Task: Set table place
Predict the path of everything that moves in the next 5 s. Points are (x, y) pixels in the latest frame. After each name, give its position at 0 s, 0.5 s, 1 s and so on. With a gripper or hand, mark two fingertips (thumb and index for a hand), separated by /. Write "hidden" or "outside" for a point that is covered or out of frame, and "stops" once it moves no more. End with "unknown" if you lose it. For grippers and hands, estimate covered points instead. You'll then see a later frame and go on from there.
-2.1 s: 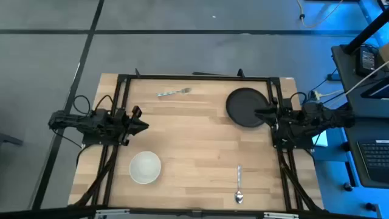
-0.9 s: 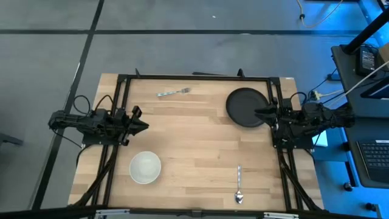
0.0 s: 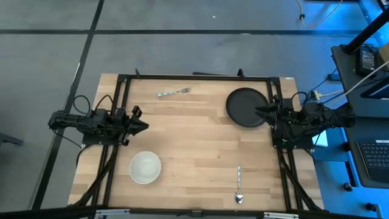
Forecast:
robot's left gripper: (149, 126)/(149, 127) (150, 123)/(149, 125) (146, 110)/(146, 110) (137, 102)/(136, 103) (132, 89)/(132, 89) (117, 75)/(117, 76) (126, 78)/(127, 78) (126, 78)/(126, 78) (126, 77)/(126, 78) (130, 80)/(130, 80) (131, 81)/(131, 81)
robot's right gripper: (255, 112)/(255, 108) (255, 111)/(255, 107) (257, 106)/(257, 103) (259, 101)/(259, 99) (264, 99)/(263, 96) (287, 86)/(284, 82) (259, 97)/(259, 94) (247, 112)/(249, 109) (242, 117)/(245, 114) (208, 132)/(210, 129) (192, 143)/(192, 141)

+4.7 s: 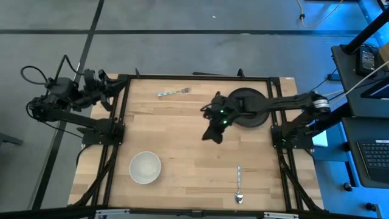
robot's left gripper: (131, 80)/(131, 81) (131, 81)/(131, 81) (132, 83)/(132, 83) (132, 83)/(132, 83) (132, 82)/(132, 83) (132, 82)/(132, 83) (132, 82)/(132, 83) (138, 90)/(138, 90) (148, 137)/(148, 138) (148, 145)/(148, 145) (150, 153)/(150, 153)
robot's right gripper: (202, 140)/(203, 138) (195, 138)/(196, 136) (227, 121)/(230, 118) (227, 117)/(229, 114) (218, 121)/(221, 118) (225, 120)/(228, 118) (195, 132)/(196, 131) (183, 146)/(182, 144) (190, 149)/(187, 148) stops

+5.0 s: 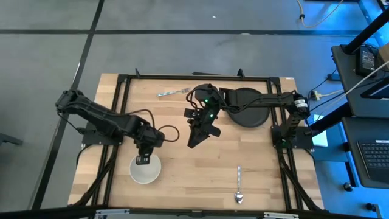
white bowl: (145, 167) (145, 167) (145, 167) (145, 167) (145, 167) (149, 165) (158, 154) (164, 131) (167, 120) (170, 116) (172, 116)
robot's left gripper: (150, 153)/(150, 153) (151, 150)/(151, 150) (151, 149)/(151, 153) (148, 150)/(148, 153) (153, 149)/(152, 153) (152, 151)/(152, 152) (159, 140)/(159, 140) (160, 116)/(160, 117) (160, 105)/(160, 106) (162, 108)/(162, 108) (166, 105)/(166, 105)
robot's right gripper: (191, 148)/(188, 146) (191, 148)/(189, 147) (191, 148)/(189, 146) (190, 147)/(188, 146) (190, 146)/(188, 145) (189, 145)/(187, 143) (189, 144)/(187, 143) (191, 145)/(188, 143) (186, 125)/(184, 120) (189, 121)/(187, 117) (189, 122)/(187, 118)

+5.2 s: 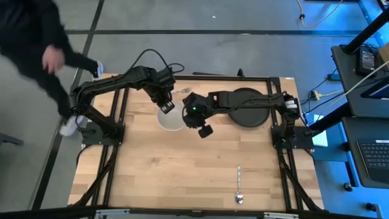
white bowl: (173, 116) (175, 117) (176, 117) (183, 112) (199, 106) (216, 100) (232, 97) (253, 99) (250, 104) stops
human hand: (44, 68)/(50, 73) (54, 89)/(63, 91) outside outside outside outside outside outside outside outside outside
robot's left gripper: (166, 105)/(166, 105) (170, 105)/(170, 106) (173, 104)/(173, 105) (174, 97)/(176, 100) (181, 85)/(183, 88) (185, 76)/(187, 79) (176, 80)/(179, 83) (175, 79)/(178, 82) stops
robot's right gripper: (187, 125)/(185, 121) (186, 127)/(185, 126) (186, 129)/(186, 129) (187, 127)/(186, 127) (193, 120)/(193, 120) (211, 111)/(211, 111) (226, 109)/(226, 108) (242, 108)/(242, 108) (240, 113)/(240, 112) stops

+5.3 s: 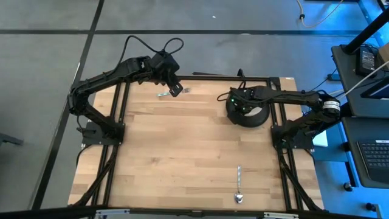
robot's right gripper: (238, 111)/(239, 111) (239, 110)/(240, 110) (239, 113)/(239, 112) (238, 113)/(239, 112) (238, 113)/(240, 111) (238, 109)/(240, 108) (246, 120)/(248, 119) (247, 141)/(249, 140) (243, 169)/(245, 169) (242, 178)/(245, 178) (236, 180)/(243, 179)

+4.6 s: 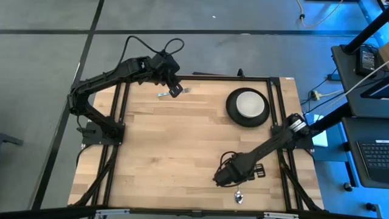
metal spoon: (239, 186) (239, 186) (239, 186) (238, 186) (238, 186) hidden hidden hidden hidden (228, 90) (239, 92)
robot's left gripper: (178, 78)/(180, 81) (180, 85)/(182, 88) (179, 86)/(181, 89) (179, 86)/(180, 90) (179, 86)/(181, 90) (179, 86)/(181, 90) (179, 86)/(181, 90) (179, 86)/(180, 90) (176, 87)/(177, 91) (171, 85)/(173, 89) (172, 82)/(174, 85)
robot's right gripper: (244, 180)/(248, 179) (234, 181)/(241, 180) (234, 183)/(241, 183) (235, 182)/(242, 182) (237, 181)/(239, 181) (233, 170)/(234, 170) (229, 148)/(230, 148) (216, 124)/(217, 124) (211, 101)/(212, 101) (231, 88)/(232, 87) (247, 86)/(248, 86)

